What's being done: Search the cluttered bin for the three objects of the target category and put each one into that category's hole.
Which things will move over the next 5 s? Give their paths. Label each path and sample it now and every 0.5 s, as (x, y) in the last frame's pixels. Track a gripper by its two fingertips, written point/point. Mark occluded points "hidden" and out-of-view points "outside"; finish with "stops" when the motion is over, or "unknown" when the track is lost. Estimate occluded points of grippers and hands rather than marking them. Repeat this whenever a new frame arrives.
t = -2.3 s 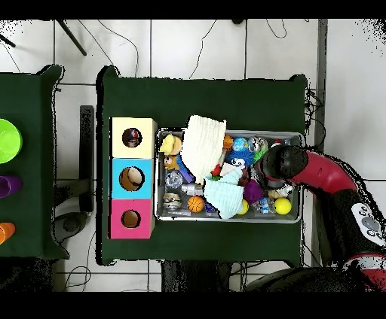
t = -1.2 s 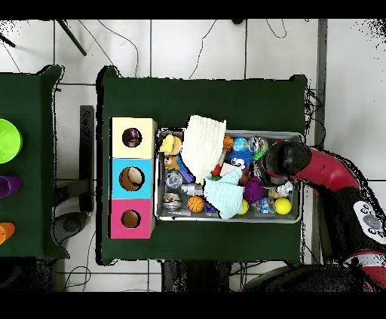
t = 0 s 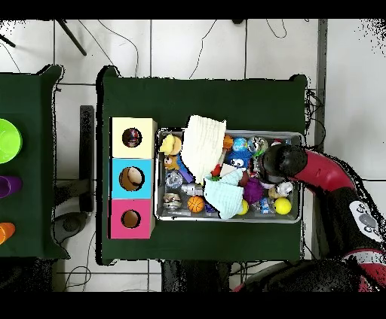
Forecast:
gripper: (252, 166)/(262, 166) (251, 167)/(261, 167) (250, 168)/(261, 168) (250, 170)/(261, 169) (252, 171)/(262, 171) (252, 171)/(262, 170) (250, 171)/(261, 171) (250, 171)/(260, 171) (250, 171)/(260, 172) (251, 172)/(258, 172) (253, 174)/(253, 174)

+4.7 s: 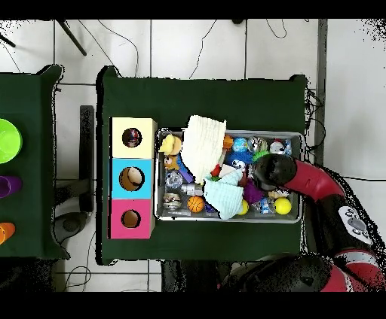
green spiky ball: (261, 161) (261, 161) (260, 162) (259, 163) (257, 164) (257, 164) (257, 164) (256, 164) (255, 164) (254, 164) (251, 165)
multicoloured crumpled paper ball: (256, 173) (255, 174) (254, 175) (254, 176) (253, 177) (254, 178) (254, 178) stops

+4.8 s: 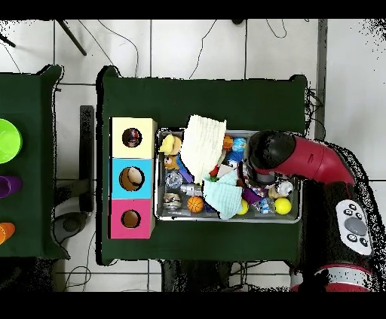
green spiky ball: (252, 164) (249, 165) (245, 165) (244, 166) (246, 166) (246, 166) (243, 165) (241, 166) (246, 167) stops
multicoloured crumpled paper ball: (254, 181) (253, 182) (253, 182) (254, 183) (255, 183) (257, 183) (255, 182) (255, 181) (259, 182) stops

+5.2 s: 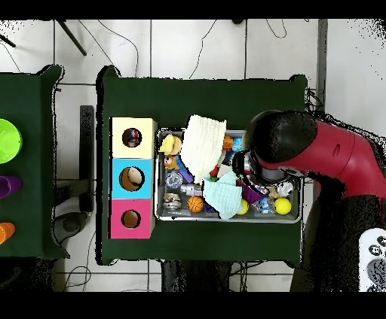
green spiky ball: (243, 167) (242, 167) (248, 168) (249, 168) (251, 169) (274, 174) (281, 174) (282, 172) (282, 170) hidden hidden
multicoloured crumpled paper ball: (258, 183) (258, 183) (261, 184) (256, 183) (231, 175) (224, 174) stops
gripper: (256, 172)/(256, 172) (256, 172)/(256, 172) (258, 174)/(258, 174) (258, 175)/(258, 175) (250, 175)/(265, 175) (250, 175)/(265, 175) (250, 175)/(265, 176) (250, 175)/(265, 176) (247, 178)/(262, 179) (245, 178)/(260, 179) (243, 178)/(258, 178)

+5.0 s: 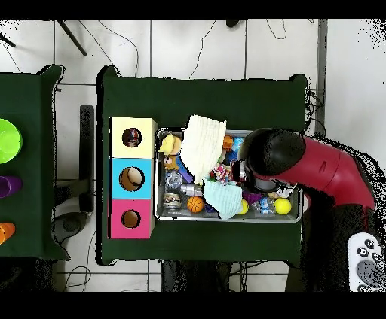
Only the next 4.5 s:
gripper: (244, 178)/(258, 178) (241, 179)/(255, 179) (239, 178)/(253, 179) (237, 179)/(250, 179) (234, 181)/(247, 181) (231, 185)/(244, 185) (231, 185)/(243, 186) (230, 183)/(242, 183) (229, 183)/(241, 183) (226, 186)/(238, 186)

